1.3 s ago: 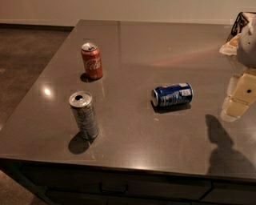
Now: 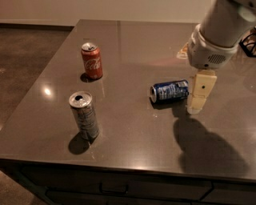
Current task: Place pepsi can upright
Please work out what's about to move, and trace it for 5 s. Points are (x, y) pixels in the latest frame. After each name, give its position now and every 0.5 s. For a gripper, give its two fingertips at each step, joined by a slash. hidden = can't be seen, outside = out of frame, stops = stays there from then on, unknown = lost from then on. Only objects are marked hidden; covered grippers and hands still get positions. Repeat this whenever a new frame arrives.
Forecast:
blue Pepsi can: (170, 92) (171, 93) (172, 96) (172, 95) (171, 94) (171, 92) (172, 87) (172, 84) (170, 88) (168, 94) (166, 101)
robot gripper: (194, 111)/(179, 56) (184, 112)/(165, 63) (180, 115)/(158, 70) (175, 112)/(160, 76) (170, 109)/(162, 82) (166, 104)/(162, 83) (165, 97)/(161, 77) (163, 92)/(160, 72) (160, 93)/(160, 74) (159, 98)/(160, 79) (159, 105)/(159, 85)

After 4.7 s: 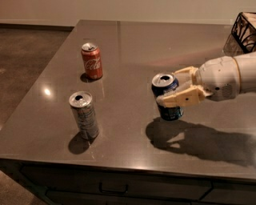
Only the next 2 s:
blue Pepsi can: (168, 96) (166, 103) (164, 108) (164, 110) (164, 110)
robot gripper: (159, 100)/(160, 81) (159, 107)/(159, 87) (158, 113)/(158, 92) (158, 114)/(159, 95) (158, 114)/(159, 95)

